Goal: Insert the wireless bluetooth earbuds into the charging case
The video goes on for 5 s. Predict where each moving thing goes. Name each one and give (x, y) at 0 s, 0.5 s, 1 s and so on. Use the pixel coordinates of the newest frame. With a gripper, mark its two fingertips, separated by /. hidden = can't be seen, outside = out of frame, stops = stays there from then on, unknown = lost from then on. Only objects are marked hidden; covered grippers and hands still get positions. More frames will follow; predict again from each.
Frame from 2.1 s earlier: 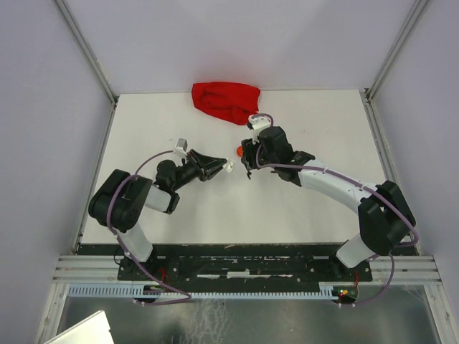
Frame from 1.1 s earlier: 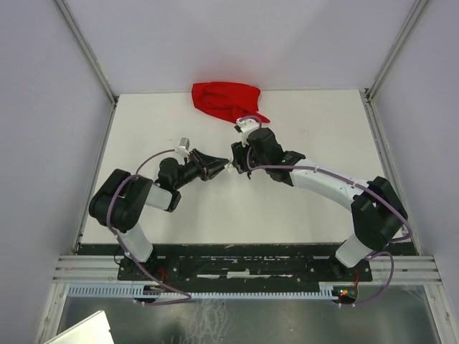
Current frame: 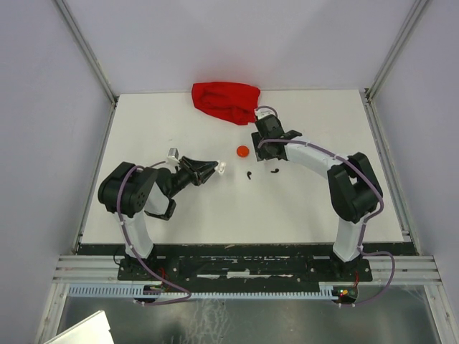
robot's right gripper: (260, 156)/(274, 152) (258, 165)/(271, 161) (255, 166)/(267, 162) (250, 163)/(263, 160) (247, 161)/(259, 158) (244, 158)/(256, 155) (243, 156)/(255, 153) (247, 151)/(259, 147) (254, 151)/(264, 148) (253, 153)/(263, 150) (253, 152)/(261, 150)

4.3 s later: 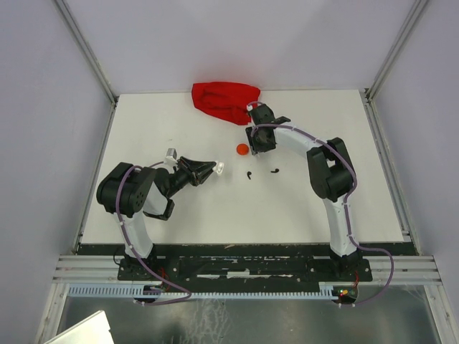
white charging case: (218, 168) (218, 168) (218, 168) (219, 167) (222, 165) (231, 164) stops
white earbud: (257, 153) (257, 153) (257, 153) (256, 149) (256, 141) (253, 144) (238, 154) (235, 155) stops
robot's left gripper: (216, 166)/(216, 163) (216, 166)/(216, 163) (216, 166)/(216, 163) (216, 166)/(216, 163) (217, 166)/(216, 163) (228, 161)/(228, 159) (232, 159)/(232, 157) stops
robot's right gripper: (254, 153)/(264, 150) (253, 153)/(261, 150) (255, 152)/(261, 150) (256, 151)/(259, 151) (257, 147)/(259, 146) (253, 141)/(256, 139) (237, 152)/(239, 150) stops

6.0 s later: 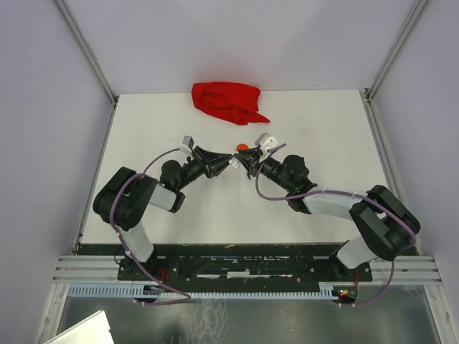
white charging case: (235, 162) (235, 161) (237, 161) (237, 161) (237, 161) (237, 161) (233, 154) (229, 150) (227, 157) (228, 163) (233, 165)
robot's left gripper: (233, 158)/(233, 156) (233, 158)/(233, 155) (235, 157)/(234, 154) (235, 157)/(234, 154) (235, 157)/(235, 154) (236, 157)/(235, 154) (231, 151)/(230, 148) (226, 148)/(225, 145) (225, 158)/(224, 154) (225, 162)/(225, 158) (230, 166)/(230, 163)
robot's right gripper: (235, 154)/(237, 151) (236, 152)/(238, 150) (238, 154)/(239, 151) (238, 154)/(240, 152) (239, 156)/(241, 154) (237, 156)/(247, 146) (245, 149)/(266, 135) (237, 172)/(256, 158) (226, 164)/(246, 150) (235, 163)/(254, 149) (253, 148)/(278, 140)

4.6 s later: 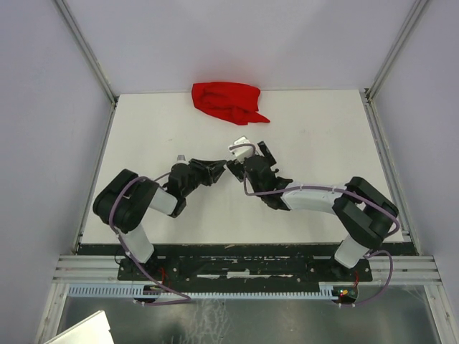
black charging case: hidden hidden hidden hidden (188, 176) (188, 176) (188, 176) (188, 176) (188, 176) (192, 174) (200, 169)
robot's left gripper: (226, 165)/(226, 162) (230, 164)/(230, 161) (229, 166)/(230, 163) (227, 171)/(230, 165) (216, 162)/(224, 155) (185, 161)/(193, 152) (170, 168)/(178, 157) (176, 180)/(185, 169) (179, 183)/(188, 172) (184, 175)/(192, 166) (194, 171)/(203, 162)
robot's right gripper: (241, 162)/(261, 150) (254, 150)/(278, 142) (255, 152)/(278, 143) (254, 153)/(278, 145) (253, 155)/(276, 146) (226, 167)/(244, 153) (201, 180)/(214, 164) (206, 174)/(221, 159) (211, 171)/(228, 157) (214, 170)/(230, 156) (220, 169)/(237, 156)

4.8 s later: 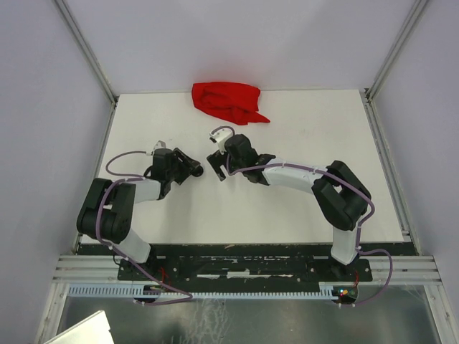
black charging case: (197, 171) (206, 167) (209, 166) (210, 166) (210, 166) (210, 166) (208, 167) (208, 167) (215, 169) (219, 167) (221, 166)
robot's left gripper: (190, 173)/(199, 164) (199, 168)/(207, 159) (202, 164)/(211, 156) (206, 160)/(214, 153) (188, 148)/(196, 139) (180, 157)/(188, 148) (178, 158)/(185, 150) (177, 159)/(185, 150) (183, 163)/(190, 155) (197, 164)/(203, 158) (209, 170)/(214, 166)
robot's right gripper: (217, 169)/(234, 155) (223, 166)/(240, 153) (225, 165)/(243, 153) (227, 166)/(244, 153) (216, 168)/(231, 154) (209, 172)/(222, 158) (204, 176)/(215, 163) (207, 171)/(214, 163) (215, 173)/(222, 165) (218, 166)/(224, 156) (218, 172)/(224, 162)

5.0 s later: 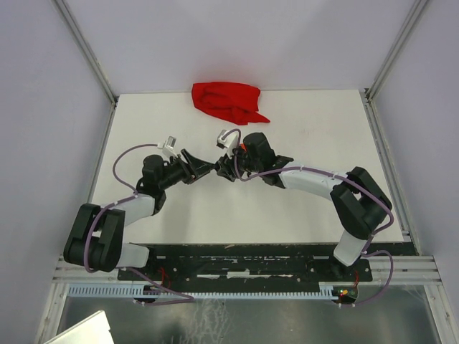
robot's left gripper: (209, 170)/(214, 166) (213, 171)/(217, 167) (215, 168)/(219, 165) (216, 168)/(219, 166) (217, 166)/(218, 165) (220, 165)/(221, 164) (224, 167)/(225, 165) (223, 164)/(224, 162) (217, 159)/(218, 157) (214, 161)/(214, 159) (212, 161)/(212, 159)
robot's right gripper: (218, 172)/(224, 162) (218, 174)/(224, 163) (218, 174)/(223, 164) (217, 174)/(223, 164) (217, 177)/(227, 159) (230, 159)/(249, 146) (232, 166)/(250, 154) (234, 162)/(254, 151) (248, 159)/(269, 151) (248, 167)/(261, 162) (245, 171)/(256, 166)

